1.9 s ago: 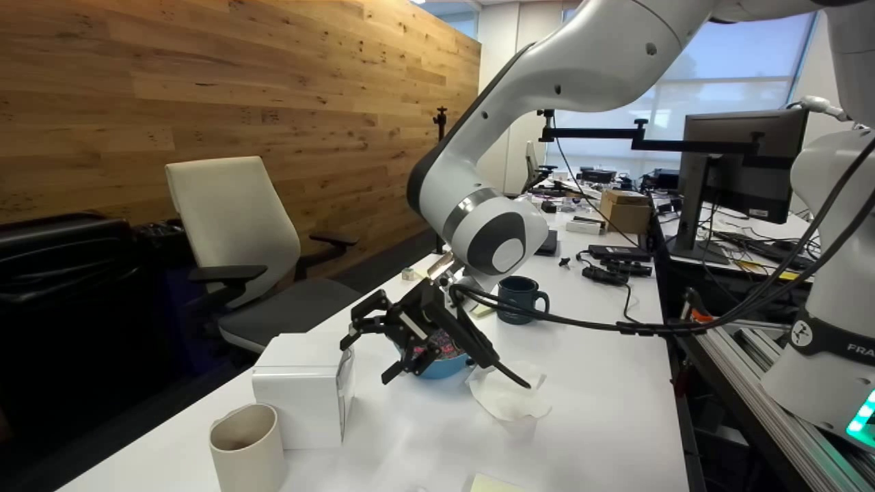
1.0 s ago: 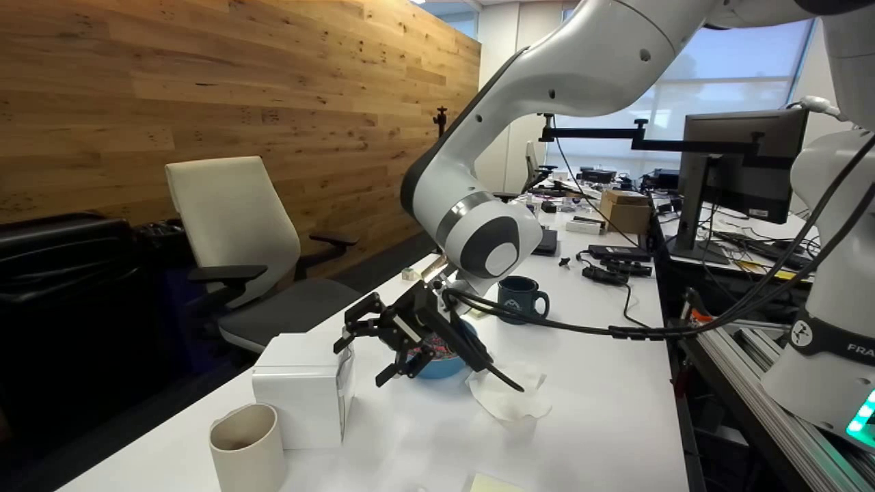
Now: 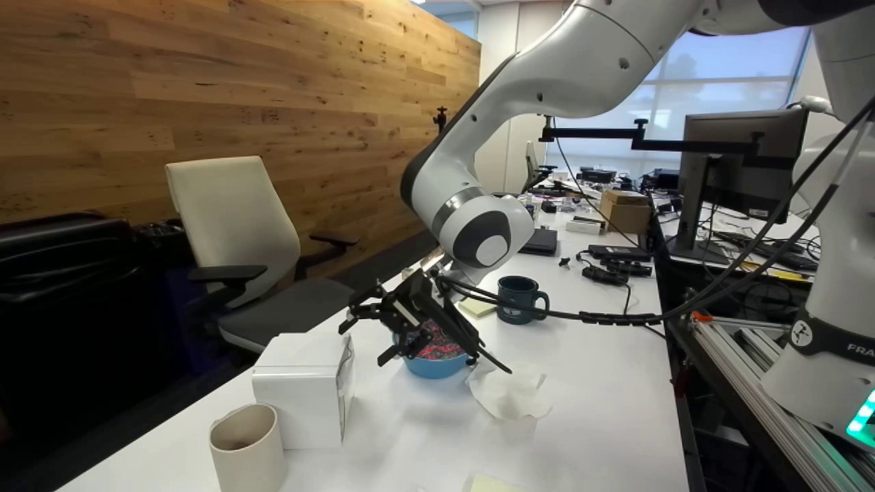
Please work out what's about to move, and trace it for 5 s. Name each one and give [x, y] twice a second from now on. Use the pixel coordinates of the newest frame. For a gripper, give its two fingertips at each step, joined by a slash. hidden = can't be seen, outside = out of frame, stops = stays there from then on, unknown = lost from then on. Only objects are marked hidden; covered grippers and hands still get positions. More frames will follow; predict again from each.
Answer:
gripper: [379, 362]/[343, 333] [390, 360]/[354, 333] [402, 365]/[367, 339] [406, 372]/[370, 344] [409, 372]/[372, 345] [410, 371]/[374, 343] [410, 371]/[374, 343] [412, 373]/[375, 345] [419, 382]/[382, 355] [421, 394]/[382, 367] [414, 400]/[375, 372]

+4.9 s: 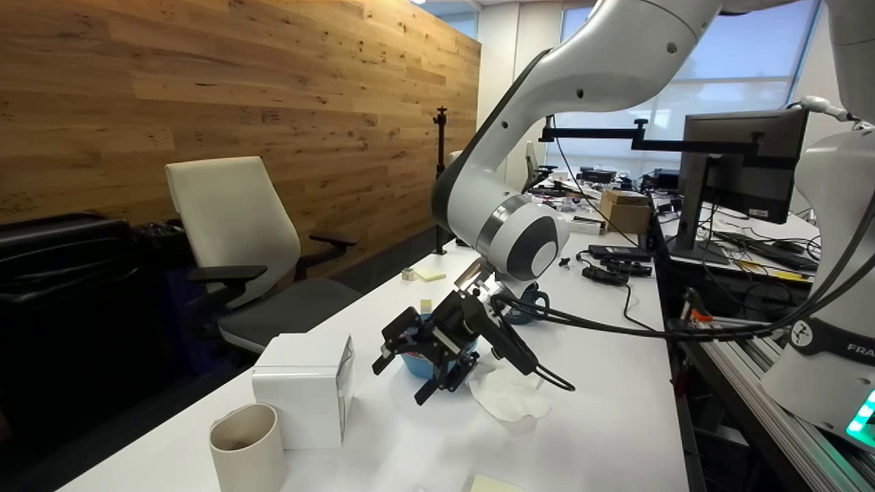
gripper: [417, 400]/[378, 373] [404, 399]/[364, 368] [392, 394]/[352, 360] [387, 387]/[348, 353] [388, 381]/[350, 348] [390, 385]/[352, 352] [386, 392]/[348, 359] [370, 389]/[332, 355] [366, 362]/[331, 327] [377, 356]/[344, 323] [384, 355]/[351, 324]

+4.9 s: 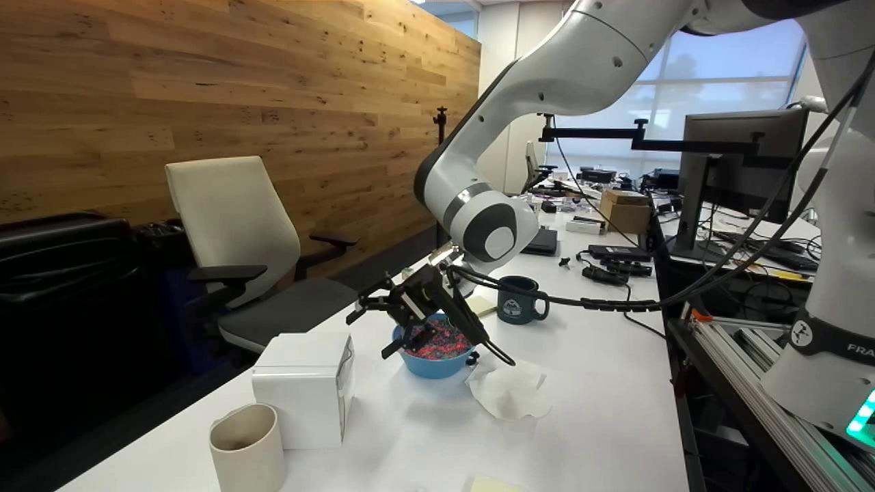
gripper: [383, 355]/[350, 324] [395, 356]/[362, 327] [408, 357]/[375, 329] [425, 363]/[393, 336] [442, 385]/[410, 359] stops

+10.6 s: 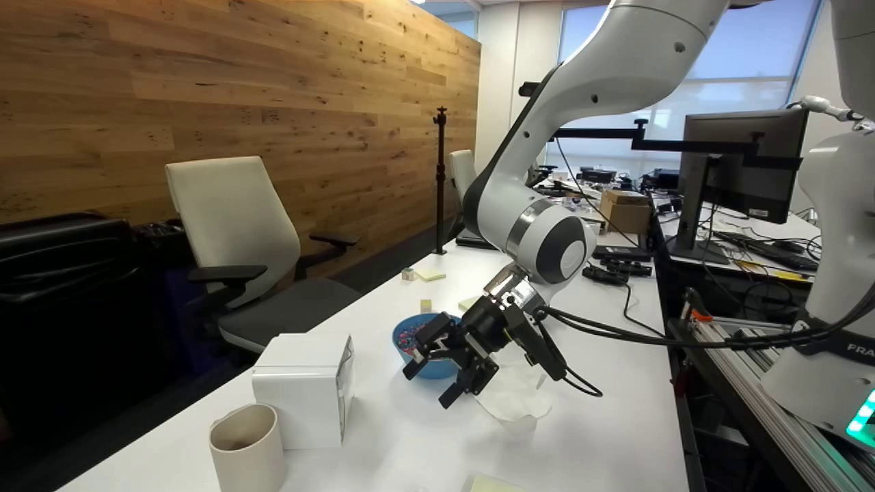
gripper: [443, 404]/[409, 378] [433, 384]/[401, 359] [417, 372]/[384, 347] [411, 371]/[377, 346] [404, 369]/[371, 343] [402, 371]/[368, 346] [389, 375]/[354, 349] [392, 380]/[358, 355] [388, 384]/[354, 360] [381, 380]/[346, 355] [381, 383]/[347, 357]

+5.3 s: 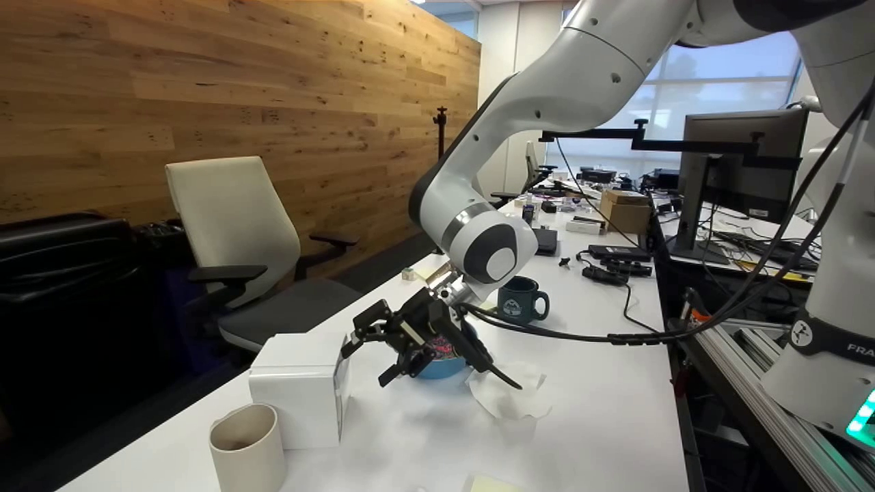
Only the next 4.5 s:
white box with hinged door: [299, 390] [295, 390] [290, 390] [287, 390] [287, 390] [287, 390] [287, 390] [286, 390] [276, 390] [268, 391]
gripper: [381, 383]/[346, 357] [374, 382]/[339, 354] [369, 384]/[334, 354] [368, 388]/[332, 357] [368, 389]/[333, 357] [368, 389]/[332, 357] [368, 389]/[332, 357] [362, 387]/[329, 357] [348, 388]/[334, 375] [356, 402]/[355, 401]

